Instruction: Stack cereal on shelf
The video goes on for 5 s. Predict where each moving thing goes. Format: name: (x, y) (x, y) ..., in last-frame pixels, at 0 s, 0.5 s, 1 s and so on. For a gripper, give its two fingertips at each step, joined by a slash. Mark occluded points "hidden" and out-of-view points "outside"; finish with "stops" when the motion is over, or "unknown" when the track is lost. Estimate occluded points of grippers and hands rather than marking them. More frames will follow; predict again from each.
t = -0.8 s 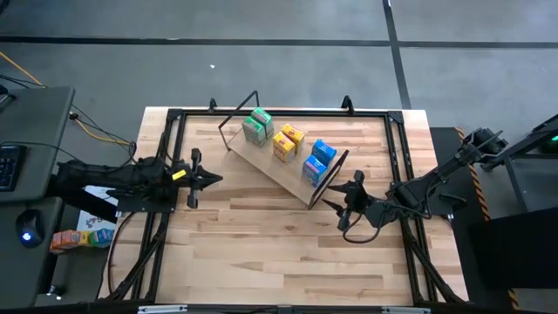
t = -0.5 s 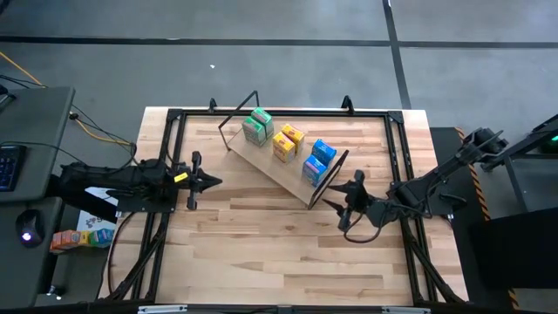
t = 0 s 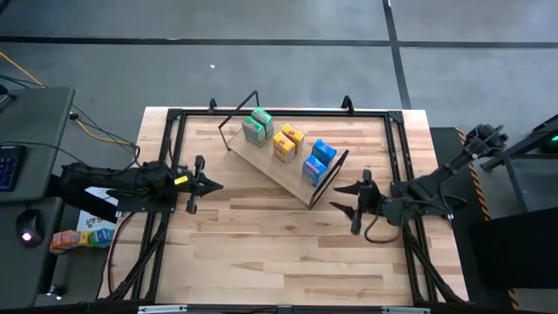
robot's right gripper: (330, 201)/(333, 189) (338, 201)/(341, 189) (345, 185)/(345, 184) (347, 183)/(347, 183) (346, 179)/(346, 179) (347, 177)/(347, 177) (353, 171)/(353, 171) stops

